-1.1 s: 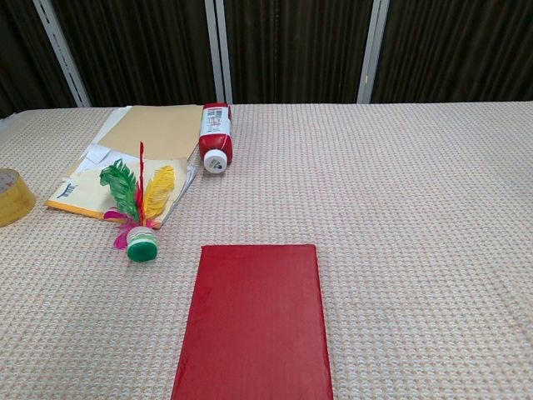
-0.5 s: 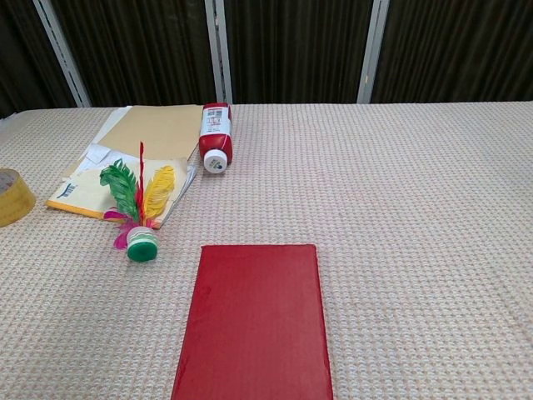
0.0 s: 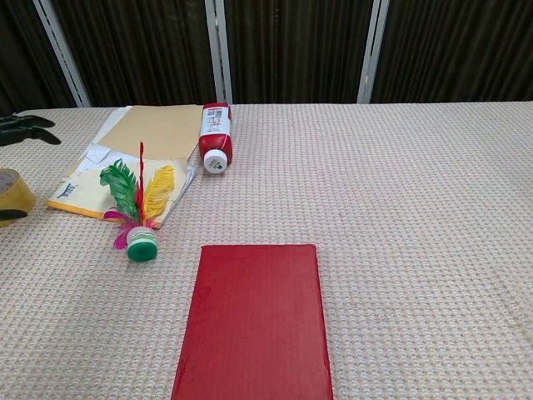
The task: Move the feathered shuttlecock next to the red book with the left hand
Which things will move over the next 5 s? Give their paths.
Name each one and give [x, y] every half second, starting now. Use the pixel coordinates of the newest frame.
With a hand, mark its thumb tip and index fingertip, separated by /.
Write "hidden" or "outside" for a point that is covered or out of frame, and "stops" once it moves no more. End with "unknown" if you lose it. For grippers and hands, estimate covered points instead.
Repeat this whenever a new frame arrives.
feathered shuttlecock: [139, 206] [139, 206] [139, 206] [139, 206] [139, 206] [139, 206] [136, 208] [129, 208] [140, 181] [141, 151] [117, 171]
left robot hand: [27, 214]/[60, 143] [128, 203]/[164, 151] [102, 199]/[145, 146] [120, 197]/[148, 158] [134, 207]/[158, 170] [125, 210]/[151, 173] [115, 216]/[140, 183] [110, 216]/[124, 187] [128, 189]/[129, 166] [130, 163]/[125, 145] [93, 175]/[91, 154]

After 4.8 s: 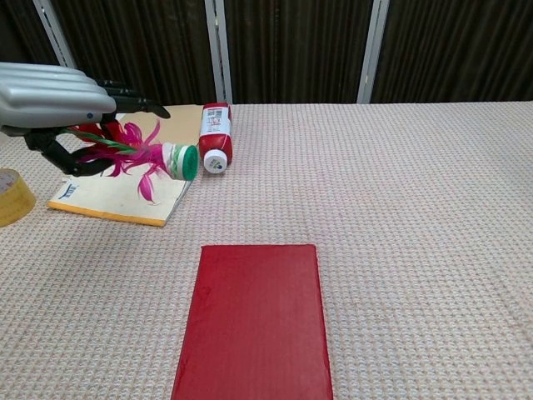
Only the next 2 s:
feathered shuttlecock: [127, 151] [104, 201] [103, 233] [120, 240] [122, 242]
left robot hand: [112, 162]/[110, 143] [63, 194]/[63, 170] [63, 224]/[81, 187] [92, 226]/[164, 141] outside

